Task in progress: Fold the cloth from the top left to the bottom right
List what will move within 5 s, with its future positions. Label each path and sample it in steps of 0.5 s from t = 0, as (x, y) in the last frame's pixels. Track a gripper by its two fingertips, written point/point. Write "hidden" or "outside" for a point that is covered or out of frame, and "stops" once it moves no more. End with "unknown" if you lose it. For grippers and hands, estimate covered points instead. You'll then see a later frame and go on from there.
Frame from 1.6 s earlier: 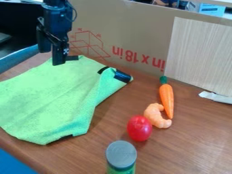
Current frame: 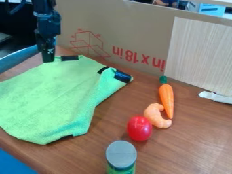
green cloth: (54, 97) (54, 97) (54, 97) (54, 97) (54, 97) (54, 97) (57, 97) (64, 97) (63, 98) (63, 101) (63, 104)
black robot gripper: (49, 61)/(43, 51) (46, 57)/(42, 48) (55, 60)/(50, 50) (65, 60)/(60, 51) (69, 61)/(64, 53) (68, 63)/(65, 57) (67, 62)/(65, 59) (64, 62)/(62, 59) (57, 64)/(55, 61) (54, 75)/(53, 72) (52, 86)/(51, 82)

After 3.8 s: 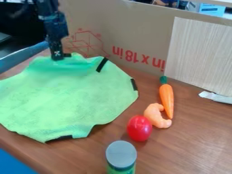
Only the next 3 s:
green cloth: (63, 97) (63, 100) (63, 103) (62, 106) (62, 108) stops
black robot gripper: (58, 60)/(56, 57) (55, 71)/(54, 67) (53, 82)/(52, 78) (51, 93)/(49, 89) (50, 106)/(48, 101) (51, 116)/(48, 109) (51, 118)/(46, 107)

